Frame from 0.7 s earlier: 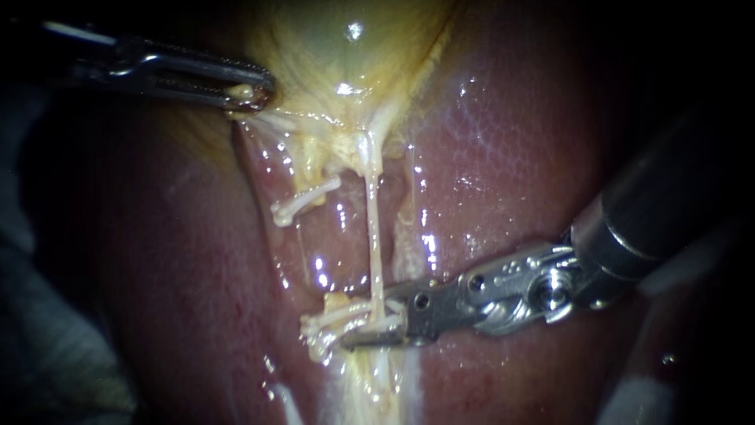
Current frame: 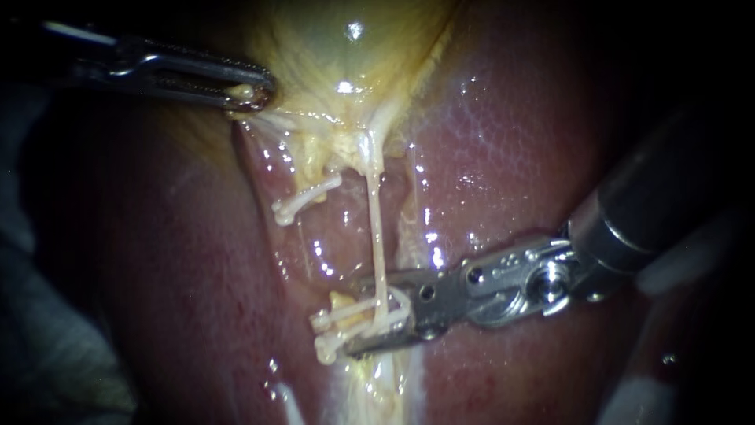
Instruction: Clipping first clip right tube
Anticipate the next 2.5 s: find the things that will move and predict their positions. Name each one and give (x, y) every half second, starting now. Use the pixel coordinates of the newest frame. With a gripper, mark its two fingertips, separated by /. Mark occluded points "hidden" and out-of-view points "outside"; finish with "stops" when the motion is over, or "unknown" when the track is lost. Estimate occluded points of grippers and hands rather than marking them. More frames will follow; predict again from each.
white surgical clip: (379, 314) (390, 297) (394, 287) (387, 311) (386, 316) (380, 321)
right gripper: (346, 349)/(347, 284) (352, 336)/(357, 270) (353, 329)/(359, 261) (341, 347)/(347, 290) (342, 351)/(347, 299) (336, 353)/(338, 311)

